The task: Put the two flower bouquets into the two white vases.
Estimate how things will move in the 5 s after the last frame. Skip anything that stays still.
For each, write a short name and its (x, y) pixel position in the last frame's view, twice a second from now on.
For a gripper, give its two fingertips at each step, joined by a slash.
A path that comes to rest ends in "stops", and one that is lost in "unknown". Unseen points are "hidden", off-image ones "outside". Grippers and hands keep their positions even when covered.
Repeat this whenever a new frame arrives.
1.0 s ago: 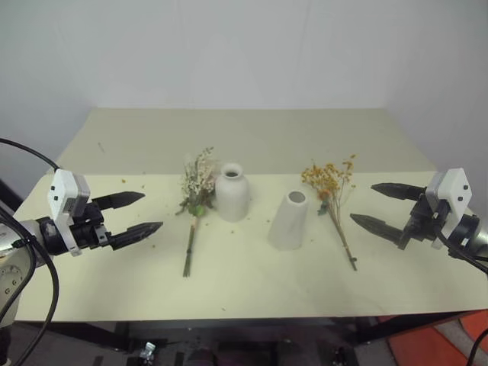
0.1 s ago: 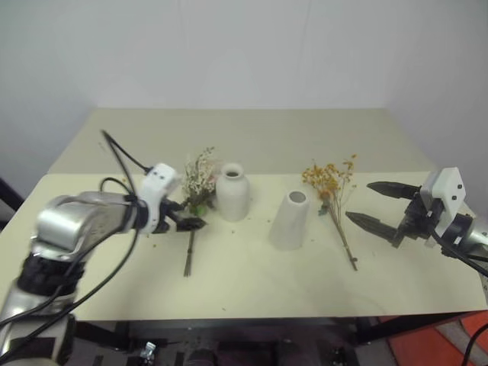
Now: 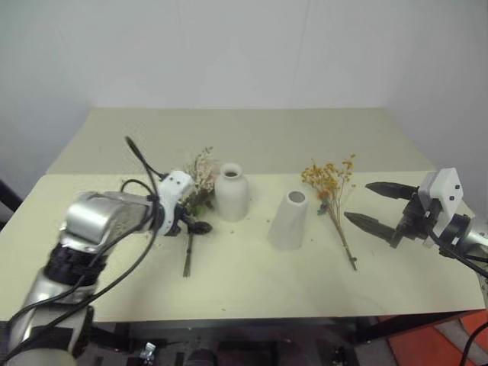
white and pink flower bouquet: (197, 198) (196, 196) (185, 58) (217, 20) (239, 43) (241, 56) (237, 75) (236, 78) (236, 83) (235, 93) (235, 106)
left gripper: (195, 211)/(212, 228) (192, 219)/(197, 222) (188, 114)/(192, 115) (232, 66)/(236, 69) (245, 97)/(249, 100) (247, 111)/(251, 114) (244, 126)/(248, 129) (242, 128)/(247, 131) (242, 131)/(247, 134) (237, 136)/(247, 142) (221, 146)/(238, 162)
right gripper: (365, 185)/(344, 213) (367, 187)/(345, 215) (365, 185)/(342, 213) (363, 187)/(339, 213) (364, 188)/(339, 214) (365, 188)/(342, 213) (364, 186)/(340, 212) (359, 178)/(336, 207) (355, 170)/(334, 201) (353, 169)/(334, 200) (356, 172)/(337, 202)

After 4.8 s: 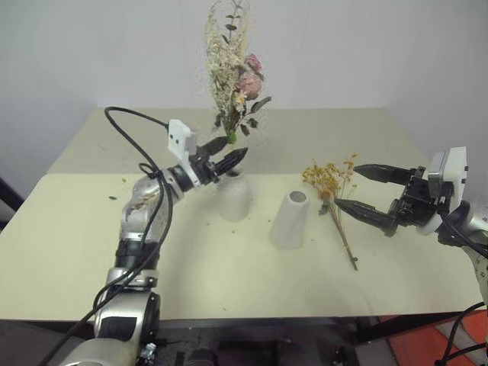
white and pink flower bouquet: (234, 100) (236, 114) (238, 123) (237, 122) (235, 122) (233, 122) stops
yellow flower bouquet: (332, 198) (332, 198) (332, 198) (332, 198) (334, 182) (351, 112) (359, 61) (334, 88) (319, 116) (308, 145) (301, 163)
left gripper: (230, 137)/(248, 148) (208, 159)/(224, 182) (196, 176)/(206, 212) (199, 178)/(205, 220) (201, 175)/(208, 216) (199, 169)/(209, 208) (198, 164)/(210, 201) (199, 165)/(210, 202) (199, 165)/(210, 202) (199, 167)/(210, 203) (177, 184)/(192, 215)
right gripper: (353, 169)/(334, 201) (361, 176)/(341, 203) (357, 196)/(335, 215) (342, 215)/(329, 227) (334, 210)/(331, 213) (328, 157)/(325, 160) (319, 119)/(315, 121) (299, 142)/(295, 144) (291, 163)/(286, 165) (306, 177)/(293, 187) (343, 190)/(328, 208)

